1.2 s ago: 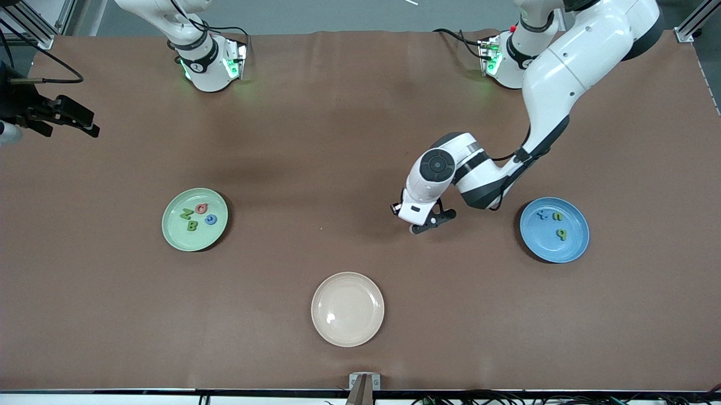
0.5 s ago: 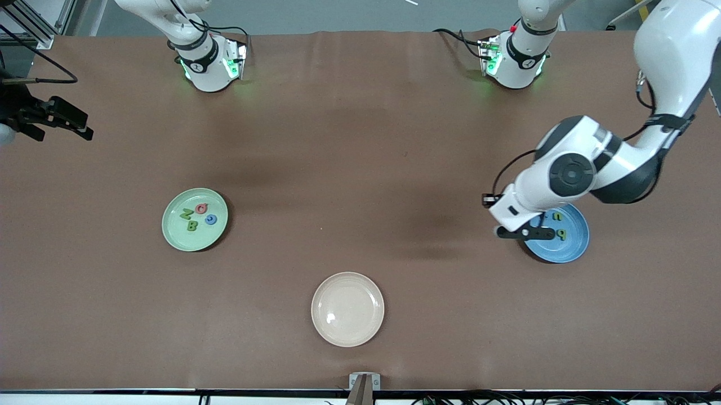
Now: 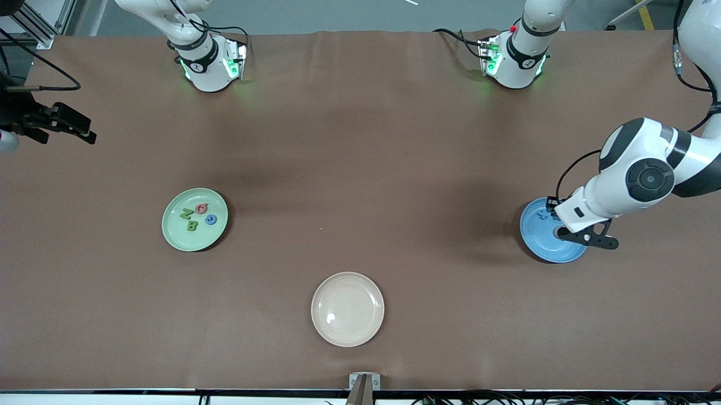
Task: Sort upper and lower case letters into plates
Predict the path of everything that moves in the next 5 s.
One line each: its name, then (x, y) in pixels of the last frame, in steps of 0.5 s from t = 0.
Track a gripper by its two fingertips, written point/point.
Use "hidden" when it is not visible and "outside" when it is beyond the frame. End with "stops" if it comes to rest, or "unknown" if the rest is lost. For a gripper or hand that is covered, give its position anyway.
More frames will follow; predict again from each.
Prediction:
robot's left gripper: (553, 212)/(568, 215) (560, 223)/(574, 226) (539, 226)/(552, 230) (540, 228)/(552, 232) (539, 231)/(551, 234) (542, 231)/(565, 237) (559, 223)/(592, 230) (572, 212)/(607, 217) (594, 196)/(635, 198) (608, 189)/(651, 189) (619, 184)/(667, 183)

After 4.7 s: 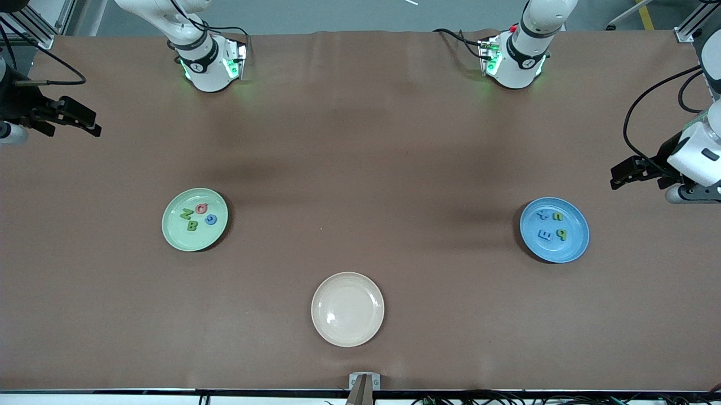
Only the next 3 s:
robot's left gripper: (614, 186)/(657, 186) (621, 182)/(671, 181) (634, 183)/(680, 180) (638, 182)/(683, 179) (629, 180)/(675, 177) (630, 179)/(677, 176) (635, 177)/(683, 174)

